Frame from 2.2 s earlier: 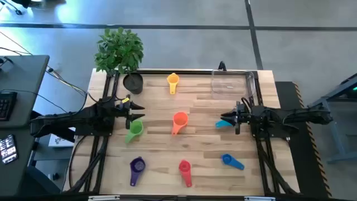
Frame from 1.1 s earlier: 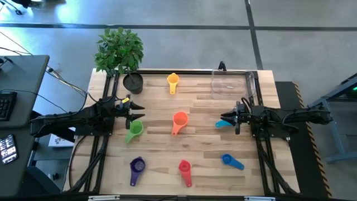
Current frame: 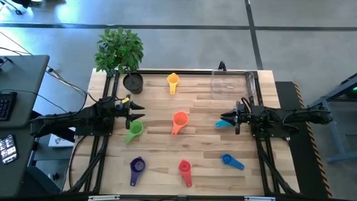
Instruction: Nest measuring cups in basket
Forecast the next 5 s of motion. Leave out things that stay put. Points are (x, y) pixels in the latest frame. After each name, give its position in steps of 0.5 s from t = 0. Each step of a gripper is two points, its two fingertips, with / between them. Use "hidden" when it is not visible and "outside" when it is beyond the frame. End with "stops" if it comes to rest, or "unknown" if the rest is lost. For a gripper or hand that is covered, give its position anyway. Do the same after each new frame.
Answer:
robot's right gripper: (221, 118)/(221, 115) (221, 118)/(221, 115) (221, 118)/(221, 115) (221, 118)/(221, 115) (221, 117)/(221, 115) (220, 116)/(221, 114) (228, 100)/(228, 98) (214, 94)/(214, 92) (192, 102)/(194, 101) (186, 110)/(188, 109) (186, 114)/(189, 113)

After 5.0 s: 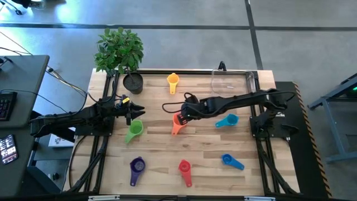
orange measuring cup: (180, 122) (180, 122) (180, 122) (180, 122) (187, 124) (194, 121) stops
robot's left gripper: (145, 109)/(145, 112) (145, 109)/(145, 112) (145, 109)/(145, 112) (145, 108)/(145, 112) (144, 109)/(145, 112) (145, 108)/(145, 112) (145, 108)/(145, 112) (145, 109)/(145, 112) (143, 108)/(143, 111) (132, 107)/(134, 109) (131, 112)/(134, 115)
robot's right gripper: (186, 114)/(189, 113) (186, 115)/(189, 114) (187, 117)/(189, 116) (187, 118)/(189, 117) (192, 117)/(192, 117) (199, 112)/(199, 112) (198, 114)/(198, 113) (198, 114)/(200, 112) (192, 109)/(195, 108) (193, 97)/(195, 95) (196, 91)/(198, 88)

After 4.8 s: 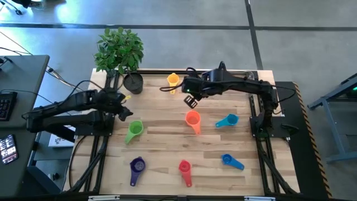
green measuring cup: (134, 131) (134, 131) (134, 131) (134, 131) (138, 131) (147, 130) (159, 120) (166, 115) (168, 113) (172, 112) (175, 110)
robot's left gripper: (130, 111)/(133, 114) (131, 116)/(135, 119) (131, 119)/(134, 123) (130, 121)/(134, 125) (134, 125)/(135, 125) (144, 124)/(144, 124) (155, 113)/(156, 113) (162, 110)/(162, 110) (166, 107)/(166, 107) (169, 106)/(170, 106) (172, 104)/(172, 104)
robot's right gripper: (196, 92)/(198, 90) (198, 89)/(200, 86) (198, 88)/(201, 86) (198, 88)/(201, 86) (198, 88)/(201, 86) (200, 89)/(202, 87) (197, 94)/(200, 92) (189, 106)/(191, 103) (180, 117)/(182, 115) (177, 123)/(182, 120) (175, 122)/(180, 119)

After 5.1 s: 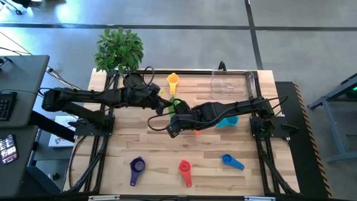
green measuring cup: (175, 109) (177, 108) (177, 108) (186, 103) (196, 98) (198, 100) (200, 103) (200, 111) (201, 114) (195, 117) (192, 120)
robot's right gripper: (175, 122)/(180, 119) (175, 120)/(177, 119) (175, 120)/(175, 120) (181, 120)/(181, 120) (197, 109)/(197, 109) (207, 102)/(207, 102) (199, 116)/(199, 116) (200, 124)/(200, 124) (201, 127)/(201, 127) (198, 129)/(198, 129) (195, 131)/(195, 131)

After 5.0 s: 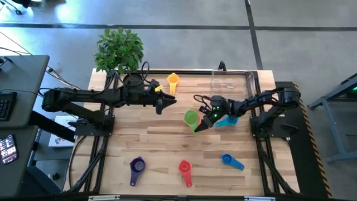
robot's left gripper: (175, 98)/(177, 101) (175, 98)/(177, 101) (175, 98)/(177, 101) (175, 98)/(177, 101) (175, 98)/(177, 101) (175, 99)/(177, 102) (175, 97)/(176, 100) (174, 107)/(175, 110) (165, 120)/(166, 122) (145, 140)/(147, 142) (133, 150)/(135, 154)
robot's right gripper: (195, 131)/(195, 131) (196, 130)/(196, 130) (195, 129)/(196, 129) (196, 130)/(196, 130) (196, 130)/(197, 131) (199, 132)/(200, 132) (199, 136)/(200, 136) (198, 122)/(198, 122) (203, 114)/(203, 113) (204, 109)/(204, 108) (204, 108)/(203, 107)

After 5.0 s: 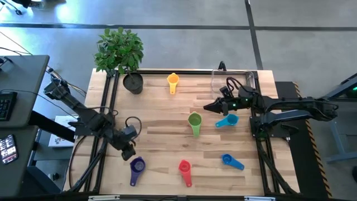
purple measuring cup: (137, 169) (137, 170) (137, 170) (138, 169) (146, 165) (169, 144) (183, 116) (189, 102) (194, 102) (198, 113) (196, 118)
robot's left gripper: (133, 150)/(135, 154) (133, 156)/(136, 160) (133, 156)/(136, 160) (134, 156)/(136, 159) (143, 155)/(143, 155) (167, 135)/(167, 135) (177, 110)/(177, 110) (182, 95)/(182, 95) (187, 95)/(187, 95) (193, 106)/(193, 106) (191, 111)/(191, 111)
robot's right gripper: (204, 108)/(203, 107) (204, 110)/(204, 110) (204, 110)/(204, 110) (204, 110)/(204, 110) (204, 111)/(205, 110) (204, 104)/(204, 104) (206, 89)/(206, 88) (214, 75)/(214, 74) (209, 71)/(210, 69) (210, 72)/(211, 70) (210, 73)/(211, 72)

